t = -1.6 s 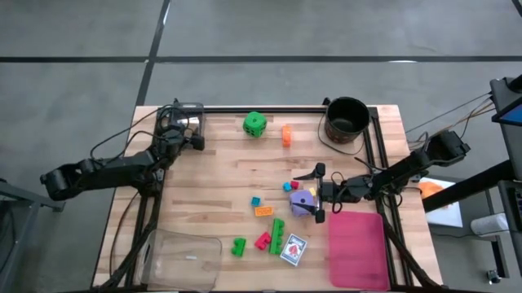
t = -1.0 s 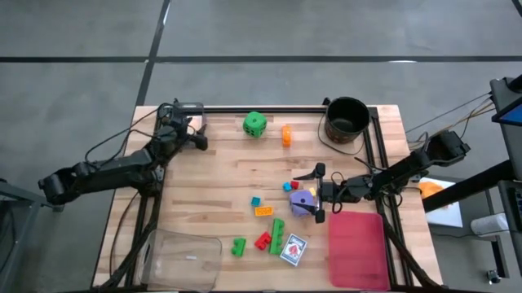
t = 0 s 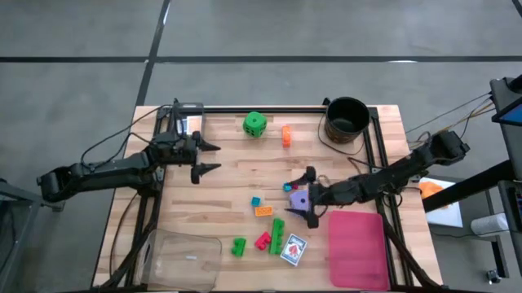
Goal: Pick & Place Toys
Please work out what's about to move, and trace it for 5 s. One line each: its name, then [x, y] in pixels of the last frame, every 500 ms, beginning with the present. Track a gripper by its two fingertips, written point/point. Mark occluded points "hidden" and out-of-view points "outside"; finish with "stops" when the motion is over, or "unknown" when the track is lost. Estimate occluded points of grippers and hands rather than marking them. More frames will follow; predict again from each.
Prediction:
blue and white playing card box: [294, 249] [294, 249] [294, 249] hidden [294, 249] [293, 249] [292, 247] [290, 246] [289, 245] [286, 244] [281, 243]
red toy brick: [263, 241] [263, 241] [263, 241] [263, 241] [263, 241] [263, 241] [263, 241] [262, 241] [261, 240] [260, 235] [258, 230]
robot's right gripper: [284, 209]/[284, 187] [282, 246]/[282, 223] [303, 257]/[298, 235] [303, 251]/[296, 231] [296, 264]/[288, 243] [303, 261]/[294, 242] [302, 253]/[291, 235] [302, 249]/[288, 233] [300, 247]/[286, 232] [293, 238]/[290, 232] [295, 232]/[294, 229]

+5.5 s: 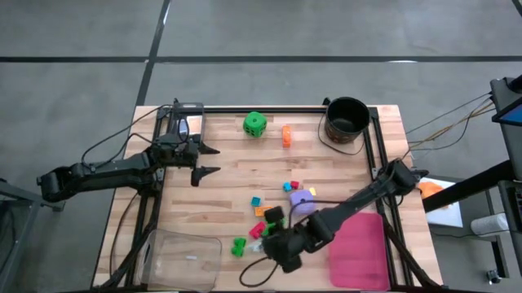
blue and white playing card box: [260, 245] [238, 229] [232, 168] [232, 168] [232, 168] [232, 167] [232, 167] [230, 168] [225, 164] [216, 145] [202, 129]
robot's left gripper: [220, 153]/[221, 169] [221, 156]/[218, 173] [219, 155]/[216, 173] [219, 154]/[217, 173] [231, 158]/[229, 176] [235, 162]/[235, 171] [235, 167]/[235, 171] [234, 168]/[234, 172] [227, 164]/[227, 168] [220, 144]/[221, 147] [201, 120]/[203, 122]
robot's right gripper: [265, 244]/[265, 241] [239, 224]/[239, 221] [234, 174]/[234, 172] [233, 173]/[233, 171] [233, 173]/[233, 170] [232, 174]/[233, 171] [232, 180]/[233, 170] [238, 182]/[239, 166] [257, 179]/[257, 161] [291, 176]/[292, 158] [289, 175]/[290, 157]

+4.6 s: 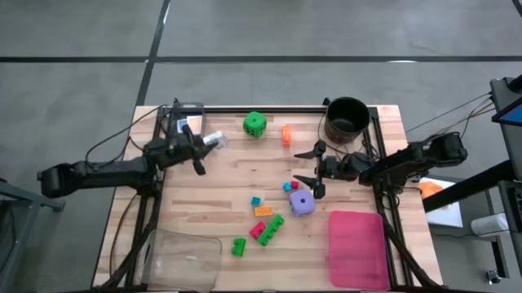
blue and white playing card box: [214, 141] [199, 127] [188, 119] [189, 122] [190, 128] stops
robot's left gripper: [217, 139]/[218, 142] [198, 119]/[200, 121] [189, 119]/[192, 120] [187, 120]/[194, 123] [185, 117]/[197, 121] [202, 122]/[210, 132] [218, 133]/[223, 146] [234, 124]/[240, 144] [251, 121]/[255, 139] [253, 119]/[257, 135] [254, 128]/[255, 130]

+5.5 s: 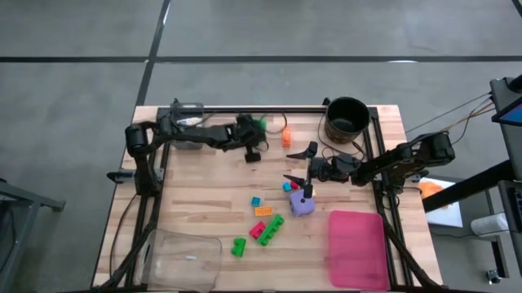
large green die: [254, 128] [252, 129] [250, 130] [250, 130] [250, 130] [250, 130] [251, 130] [251, 129] [253, 137] [256, 151] [259, 159]
robot's left gripper: [257, 138]/[257, 138] [260, 149]/[260, 149] [248, 138]/[248, 138] [250, 129]/[251, 142] [250, 123]/[252, 141] [248, 121]/[251, 139] [248, 127]/[251, 138] [248, 128]/[251, 138] [252, 137]/[254, 147] [254, 148]/[255, 158] [258, 153]/[259, 161]

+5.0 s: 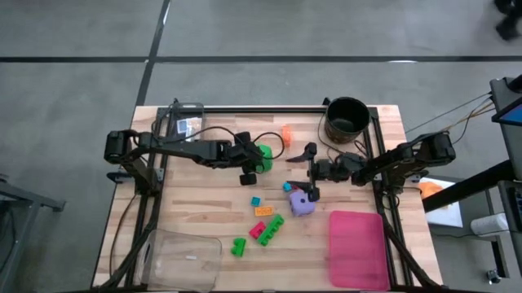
large green die: [259, 159] [257, 170] [235, 184] [204, 214] [192, 236] [195, 246] [199, 256] [203, 259] stops
robot's left gripper: [258, 153]/[259, 161] [256, 164]/[256, 171] [229, 175]/[227, 181] [196, 204]/[192, 208] [184, 228]/[182, 230] [185, 238]/[183, 238] [191, 233]/[183, 240] [209, 211]/[203, 221] [221, 185]/[220, 196] [227, 175]/[228, 185] [227, 176]/[228, 186]
robot's right gripper: [287, 181]/[286, 162] [292, 186]/[289, 166] [292, 186]/[288, 167] [291, 187]/[288, 168] [291, 187]/[287, 168] [291, 187]/[287, 168] [290, 187]/[287, 168] [289, 188]/[286, 170] [282, 202]/[281, 184] [296, 218]/[296, 199] [301, 222]/[303, 201]

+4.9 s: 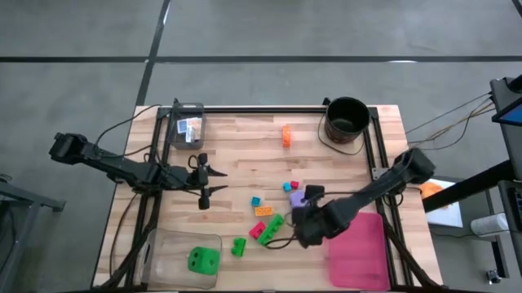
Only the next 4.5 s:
large purple die: [302, 203] [302, 203] [302, 203] [303, 204] [300, 203] [282, 209] [270, 204] [263, 202] [262, 198] [263, 196]
robot's left gripper: [227, 176]/[228, 186] [227, 176]/[228, 186] [228, 176]/[228, 186] [228, 176]/[228, 187] [228, 176]/[228, 187] [228, 177]/[228, 187] [230, 189]/[228, 199] [238, 178]/[234, 201] [255, 189]/[249, 212] [262, 186]/[259, 207]
robot's right gripper: [302, 222]/[304, 201] [303, 220]/[303, 200] [303, 214]/[303, 201] [305, 213]/[305, 207] [307, 211]/[307, 206] [286, 220]/[285, 214] [280, 206]/[279, 201] [273, 204]/[272, 199] [272, 198]/[271, 193] [271, 195]/[271, 193]

